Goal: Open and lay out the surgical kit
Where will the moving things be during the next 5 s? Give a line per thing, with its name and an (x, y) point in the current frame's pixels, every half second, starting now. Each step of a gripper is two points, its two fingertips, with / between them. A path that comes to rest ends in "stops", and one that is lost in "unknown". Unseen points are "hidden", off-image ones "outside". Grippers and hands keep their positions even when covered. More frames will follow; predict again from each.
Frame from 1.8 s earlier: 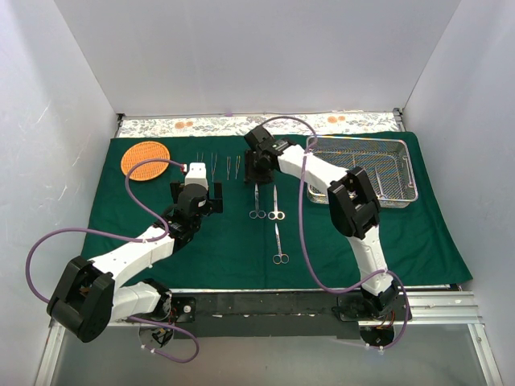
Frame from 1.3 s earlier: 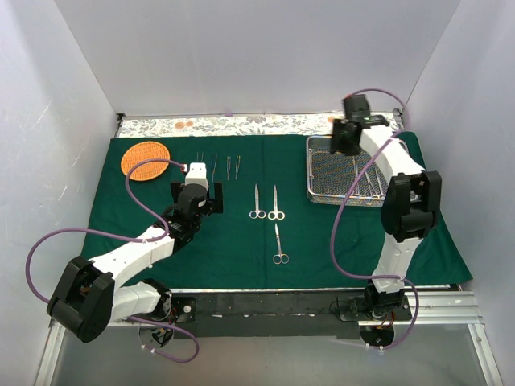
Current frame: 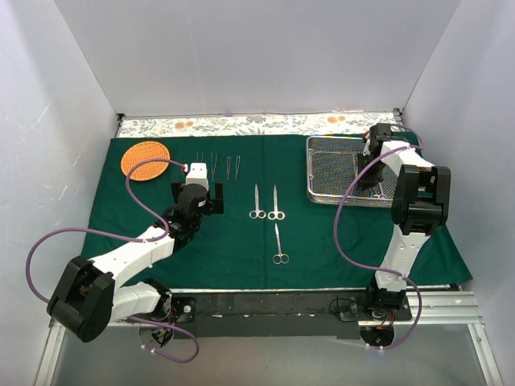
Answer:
steel ring-handled forceps: (357, 180) (357, 180) (357, 180) (357, 180) (357, 180) (357, 180) (356, 178) (350, 166) (344, 154) (309, 149) (283, 158)
robot's left gripper: (190, 194)/(218, 195) (190, 194)/(218, 196) (190, 195)/(218, 196) (190, 197)/(218, 199) (194, 185)/(222, 186) (196, 185)/(224, 185) (196, 186)/(225, 187) (197, 184)/(225, 185) (210, 159)/(239, 161) (242, 155)/(266, 160) (266, 171)/(279, 172)
robot's right gripper: (358, 189)/(362, 189) (357, 189)/(359, 189) (354, 188)/(356, 189) (350, 188)/(350, 188) (349, 187)/(349, 187) (344, 186)/(349, 186) (343, 187)/(348, 187) (347, 188)/(347, 188) (347, 161)/(347, 161) (307, 150)/(307, 150) (284, 160)/(284, 160)

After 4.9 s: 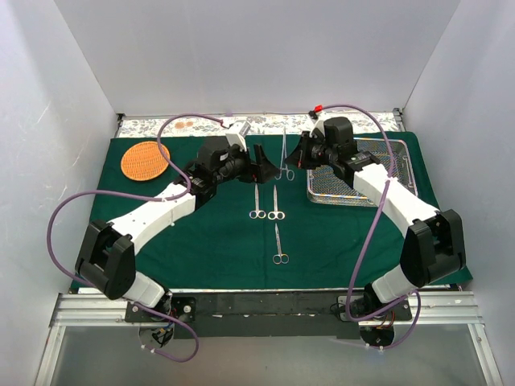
steel ring-handled forceps: (284, 158) (276, 158) (250, 174) (221, 200) (213, 210) (210, 212) stops
robot's left gripper: (263, 168)/(279, 170) (273, 173)/(274, 173) (236, 180)/(237, 180) (215, 213)/(216, 212) (209, 218)/(210, 217) (202, 221)/(206, 219) (194, 222)/(203, 218) (180, 216)/(202, 208) (168, 210)/(193, 201) (170, 207)/(195, 199) (172, 207)/(197, 199)
robot's right gripper: (286, 159)/(286, 159) (278, 163)/(278, 163) (272, 166)/(288, 164) (291, 169)/(310, 166) (298, 169)/(317, 168) (300, 169)/(319, 168) (305, 171)/(324, 169) (339, 161)/(360, 163) (368, 183)/(378, 185) (370, 190)/(375, 191) (374, 190)/(374, 190)

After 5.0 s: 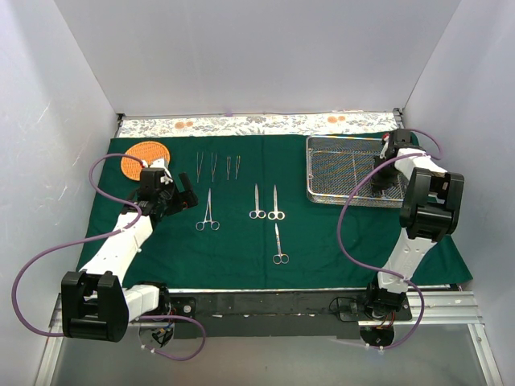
steel ring-handled forceps: (373, 185) (359, 162) (310, 153) (294, 154) (287, 156) (286, 154) (233, 162) (190, 189) (176, 202) (179, 209) (181, 210)
robot's left gripper: (173, 207)/(197, 198) (182, 187)/(204, 177) (238, 162)/(259, 157) (272, 165)/(285, 164) (279, 168)/(287, 167) (284, 170)/(285, 170) (231, 174)/(232, 174) (184, 201)/(185, 201) (171, 208)/(173, 208) (175, 219)/(176, 219) (179, 221)/(181, 222)
robot's right gripper: (373, 189)/(373, 189) (356, 165)/(356, 165) (307, 154)/(307, 154) (291, 156)/(291, 156) (285, 159)/(285, 159) (283, 160)/(284, 160) (281, 162)/(299, 162) (298, 167)/(319, 167) (301, 171)/(322, 171) stops

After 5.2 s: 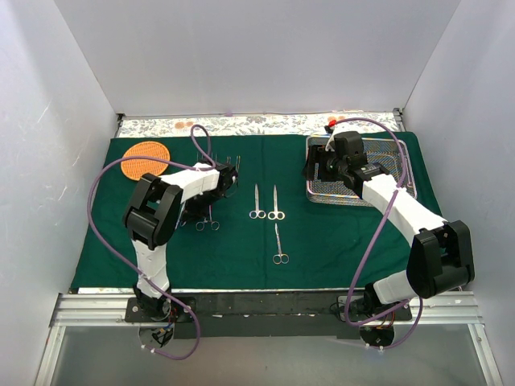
robot's left gripper: (182, 221)/(183, 221) (188, 219)/(199, 221) (190, 206)/(205, 206) (206, 205)/(220, 204) (212, 215)/(220, 215) (212, 220)/(218, 220) (209, 216)/(218, 216) (187, 197)/(210, 193) (179, 200)/(205, 197) stops
robot's right gripper: (303, 172)/(323, 171) (303, 175)/(323, 175) (303, 175)/(323, 175) (304, 176)/(323, 176) (304, 178)/(323, 178) (304, 178)/(322, 178) (315, 167)/(335, 167) (371, 170)/(389, 175) (380, 175)/(389, 177) (379, 179)/(384, 179) (381, 179)/(381, 179)

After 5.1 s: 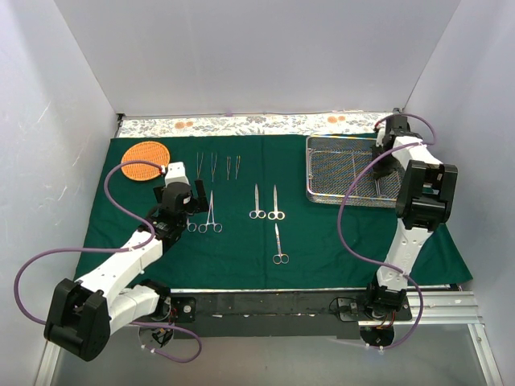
steel surgical scissors: (377, 181) (365, 163) (291, 213) (271, 234) (259, 246) stops
robot's left gripper: (176, 199)/(201, 195) (174, 197)/(200, 193) (171, 196)/(197, 190) (171, 197)/(196, 190) (171, 197)/(196, 191) (172, 197)/(197, 191) (173, 197)/(198, 192) (176, 198)/(203, 194) (148, 155)/(176, 139) (63, 140)/(103, 123) (64, 143)/(105, 124)
robot's right gripper: (377, 176)/(377, 176) (364, 151)/(364, 151) (289, 201)/(289, 201) (262, 227)/(262, 227) (259, 236)/(259, 236) (258, 233)/(258, 233) (251, 230)/(261, 230) (258, 176)/(281, 176) (377, 140)/(407, 152) (413, 145)/(450, 159) (428, 142)/(468, 157)

